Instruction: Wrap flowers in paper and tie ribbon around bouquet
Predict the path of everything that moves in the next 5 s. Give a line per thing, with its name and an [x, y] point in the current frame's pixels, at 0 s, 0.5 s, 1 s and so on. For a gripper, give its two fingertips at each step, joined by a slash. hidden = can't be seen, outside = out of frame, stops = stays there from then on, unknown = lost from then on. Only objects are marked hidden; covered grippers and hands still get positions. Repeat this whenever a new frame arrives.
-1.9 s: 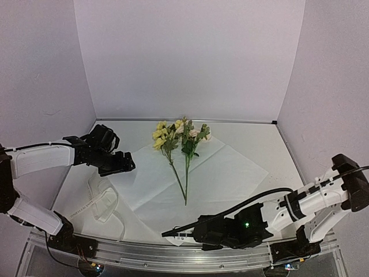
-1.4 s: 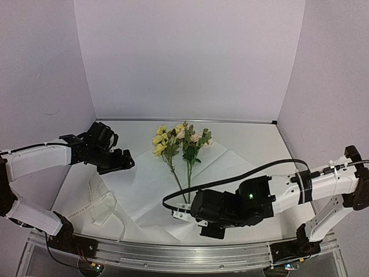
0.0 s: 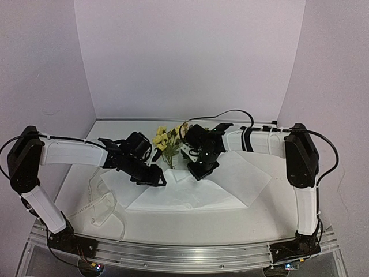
robot's left gripper: [156, 183]/[165, 184] [159, 190]/[167, 191] [160, 191]/[168, 191] [163, 190]/[171, 191] [164, 189]/[173, 190] [168, 196]/[176, 199] [165, 210]/[170, 212] stops
robot's right gripper: [197, 177]/[197, 177] [195, 178]/[200, 174] [196, 174]/[208, 168] [206, 198]/[212, 197] [211, 201]/[216, 200] [213, 197]/[218, 197] [213, 197]/[219, 196] [209, 196]/[215, 194] [202, 206]/[208, 203] [204, 206]/[209, 204] [210, 210]/[215, 207]

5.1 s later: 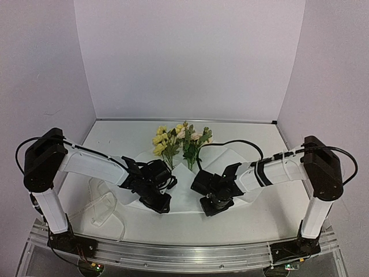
robot's left gripper: [163, 209]/[168, 211] [154, 211]/[158, 212] [142, 209]/[146, 209] [135, 212]/[138, 211] [142, 194]/[145, 194] [155, 207]/[157, 207] [157, 207]/[159, 207] stops
robot's right gripper: [210, 209]/[215, 207] [210, 209]/[215, 207] [209, 209]/[214, 207] [209, 209]/[214, 207] [209, 208]/[214, 207] [209, 208]/[215, 207] [225, 206]/[230, 206] [242, 204]/[248, 205] [244, 203]/[255, 207] [242, 195]/[249, 202] [246, 197]/[252, 205]

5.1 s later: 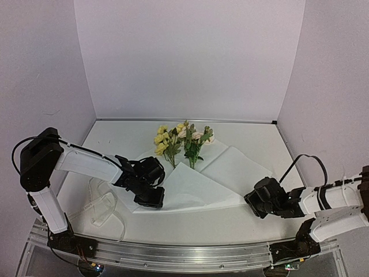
robot's left gripper: [159, 206]/[161, 206] [159, 206]/[162, 206] [160, 199]/[165, 200] [184, 195]/[188, 198] [204, 200]/[207, 204] [206, 203]/[208, 206] stops
robot's right gripper: [246, 196]/[251, 204] [248, 200]/[249, 202] [250, 204]/[250, 204] [249, 201]/[249, 201] [250, 203]/[250, 203] [250, 200]/[250, 201] [245, 194]/[246, 194] [241, 189]/[242, 189] [244, 202]/[259, 207] [238, 196]/[255, 206] [233, 195]/[247, 205]

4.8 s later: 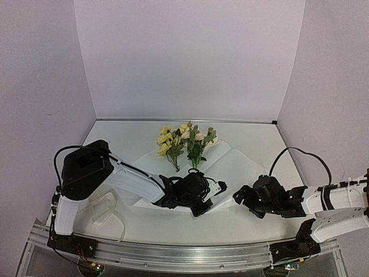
robot's right gripper: [234, 195]/[249, 206] [230, 195]/[242, 205] [233, 199]/[240, 205] [238, 201]/[240, 203] [243, 201]/[248, 205] [246, 202]/[246, 202] [245, 199]/[245, 199] [247, 201]/[247, 201] [247, 201]/[247, 201] [245, 201]/[245, 201] [242, 191]/[242, 192]

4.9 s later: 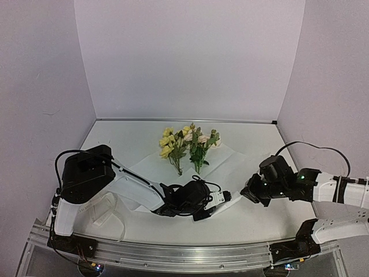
white wrapping paper: [188, 178] [189, 179] [191, 184] [192, 185] [192, 186] [190, 185] [181, 183] [173, 186] stops
robot's left gripper: [213, 203]/[214, 208] [211, 200]/[213, 207] [191, 176]/[196, 181] [160, 195]/[169, 201] [161, 204]/[169, 208] [171, 201]/[173, 202] [172, 198]/[173, 198] [172, 198]/[173, 198] [164, 194]/[168, 195] [156, 177]/[167, 176] [163, 177]/[174, 175]
robot's right gripper: [242, 192]/[242, 192] [242, 192]/[242, 192] [252, 198]/[252, 198] [254, 197]/[254, 197] [254, 196]/[255, 196] [253, 196]/[254, 196] [229, 188]/[229, 188] [193, 197]/[194, 198] [186, 200]/[187, 200] [184, 201]/[184, 201] [180, 201]/[180, 201]

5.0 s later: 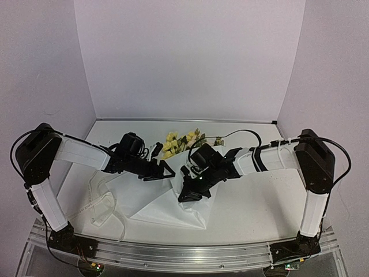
white wrapping paper: [170, 187] [170, 186] [169, 186] [167, 185] [163, 184] [159, 185] [155, 188] [156, 188] [160, 187] [166, 186] [167, 186]
yellow flower stem: [178, 162] [178, 162] [178, 162] [176, 161] [175, 161] [171, 162] [168, 163] [168, 163] [170, 162] [173, 162] [173, 162]
pink flower stem: [203, 162] [202, 162] [202, 163] [201, 163] [198, 163] [195, 164] [191, 165] [191, 165] [193, 163] [196, 160] [197, 160]
robot's left gripper: [163, 177]/[174, 175] [171, 176]/[176, 174] [173, 176]/[173, 176] [167, 174]/[168, 174] [162, 177]/[162, 177] [158, 183]/[158, 183] [155, 177]/[156, 177] [159, 179]/[159, 179] [154, 170]/[164, 168] [182, 176]/[190, 177] [182, 201]/[184, 201]
robot's right gripper: [180, 201]/[180, 201] [179, 199]/[179, 200] [185, 200]/[194, 202] [206, 200]/[213, 201] [202, 205]/[211, 205] [210, 197]/[216, 198] [185, 175]/[190, 178] [191, 187]/[196, 189] [196, 187]/[201, 189] [206, 179]/[211, 181] [204, 179]/[209, 181]

